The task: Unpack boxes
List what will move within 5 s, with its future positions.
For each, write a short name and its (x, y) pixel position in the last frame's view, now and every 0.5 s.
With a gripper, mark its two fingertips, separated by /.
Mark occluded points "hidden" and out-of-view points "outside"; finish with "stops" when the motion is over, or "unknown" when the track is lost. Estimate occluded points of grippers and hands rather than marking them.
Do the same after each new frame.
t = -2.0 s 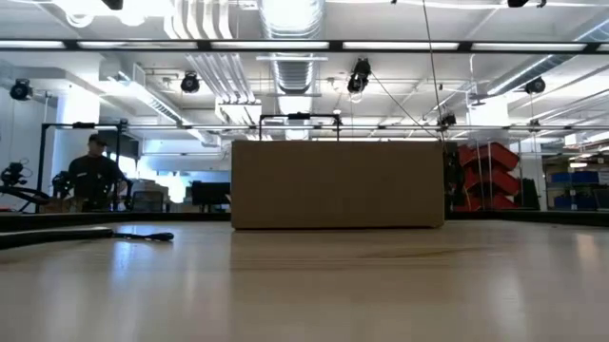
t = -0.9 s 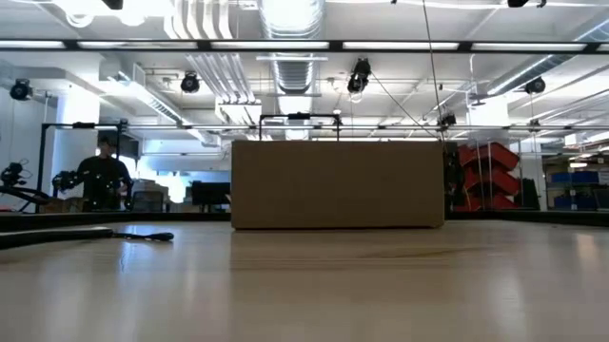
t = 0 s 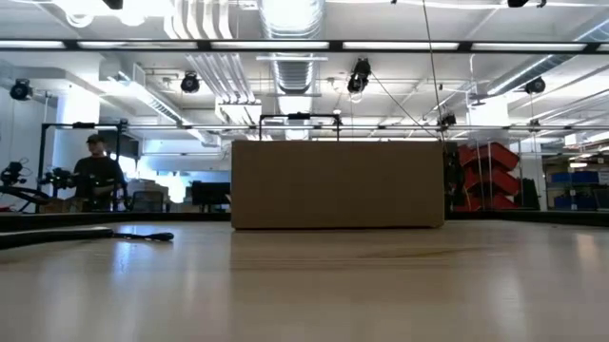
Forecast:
robot's right gripper: outside outside outside outside outside outside outside outside (433, 3)/(433, 3) (438, 126)/(438, 126) (496, 114)/(496, 114)

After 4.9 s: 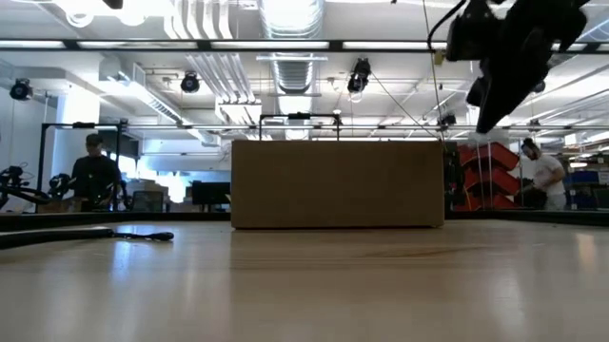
red utility knife: hidden hidden hidden hidden hidden hidden hidden (548, 229) (536, 232) stops
robot's right gripper: (483, 116)/(483, 116) outside/(607, 140) outside outside outside outside outside (473, 226)/(469, 226) (447, 215)/(445, 215) (398, 174)/(395, 174) (343, 102)/(344, 103)

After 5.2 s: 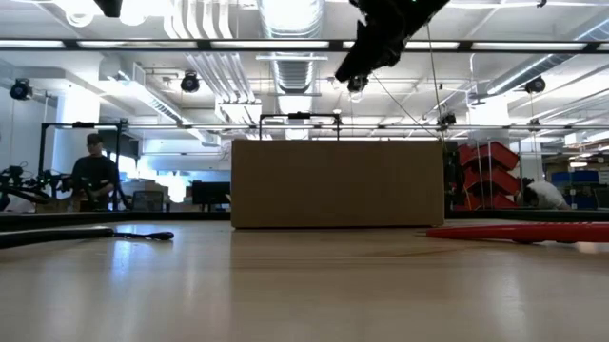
brown cardboard box: (338, 184) (338, 184) (338, 184) (338, 184) (338, 184) (336, 184) (325, 182) (321, 181) (317, 181) (311, 181) (284, 178)
robot's right gripper: (335, 77)/(337, 80) (349, 89)/(352, 91) (354, 96)/(358, 98) (353, 118)/(359, 119) (352, 140)/(358, 141) (356, 157)/(362, 158) (348, 153)/(353, 158) (344, 135)/(350, 136) (360, 149)/(367, 150) (348, 166)/(354, 167) (337, 161)/(342, 165)

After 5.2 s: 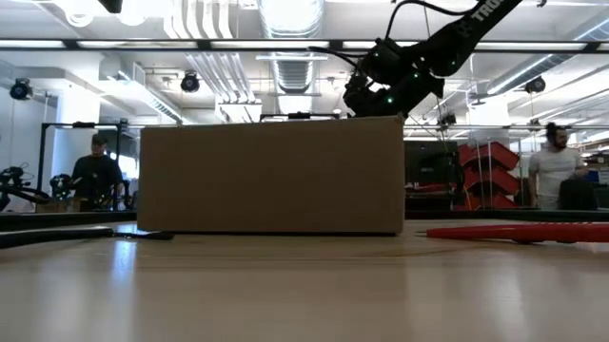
brown cardboard box: (273, 177) (269, 177) (269, 177) (267, 175) (257, 172) (251, 170) stops
robot's left gripper: outside outside outside outside outside outside (144, 12)/(144, 12) (149, 38)/(149, 37) stops
robot's right gripper: (334, 159)/(339, 163) (313, 133)/(318, 138) (281, 121)/(287, 128) (274, 146)/(279, 152) (276, 156)/(280, 162) (274, 101)/(276, 110) (305, 45)/(303, 57) (380, 96)/(379, 109) (463, 183)/(460, 191) (485, 211)/(481, 220) (484, 203)/(480, 218)

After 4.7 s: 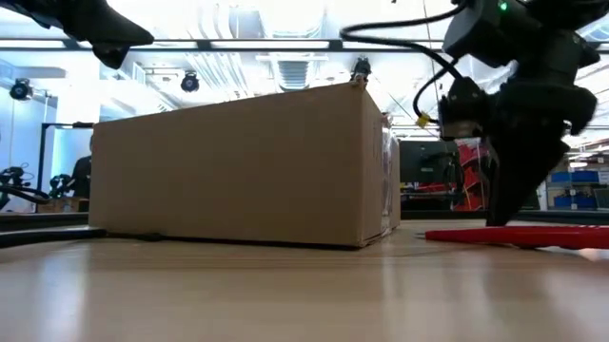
red utility knife: (532, 237) (533, 234) (537, 226) (540, 228) (540, 224) (532, 192) (473, 99) (373, 13) (337, 3) (319, 2) (305, 3)
robot's left gripper: (152, 42)/(151, 41) (153, 40)/(152, 39) (155, 34)/(155, 33) (157, 31)/(156, 30) (157, 31)/(156, 30) (161, 18)/(160, 16) (164, 4)/(163, 3) (182, 1)/outside outside outside outside
robot's right gripper: (492, 218)/(487, 227) (500, 218)/(495, 230) (521, 256)/(514, 258) (525, 260)/(522, 259) (526, 250)/(524, 250) (498, 207)/(497, 208) (432, 103)/(431, 106) (331, 2)/(330, 5) outside outside outside

